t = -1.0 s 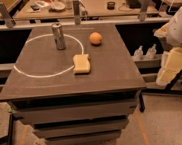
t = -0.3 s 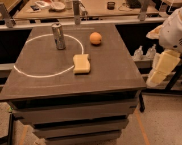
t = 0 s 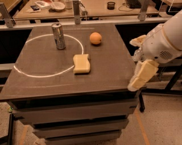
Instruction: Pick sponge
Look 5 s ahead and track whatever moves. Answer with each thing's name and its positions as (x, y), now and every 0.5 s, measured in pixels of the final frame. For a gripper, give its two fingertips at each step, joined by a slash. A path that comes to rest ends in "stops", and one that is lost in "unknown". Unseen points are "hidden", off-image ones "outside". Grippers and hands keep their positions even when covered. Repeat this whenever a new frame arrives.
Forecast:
yellow sponge: (82, 64) (82, 64) (82, 64) (82, 64) (82, 64) (82, 64) (82, 64) (82, 64) (82, 64) (80, 64) (78, 61)
robot gripper: (131, 88)/(131, 42) (108, 84)/(116, 40) (90, 74)/(108, 34) (90, 73)/(109, 34) (87, 76)/(107, 38) (85, 77)/(106, 43) (82, 78)/(102, 48) (78, 79)/(97, 51) (75, 80)/(92, 52) (75, 75)/(86, 56) (74, 70)/(83, 54)

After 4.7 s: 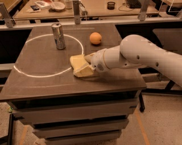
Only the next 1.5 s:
yellow sponge: (80, 64) (77, 59) (75, 54) (73, 50)
robot gripper: (75, 74)/(84, 57) (74, 68)/(82, 53) (72, 62)/(80, 48) (71, 58)/(78, 45)

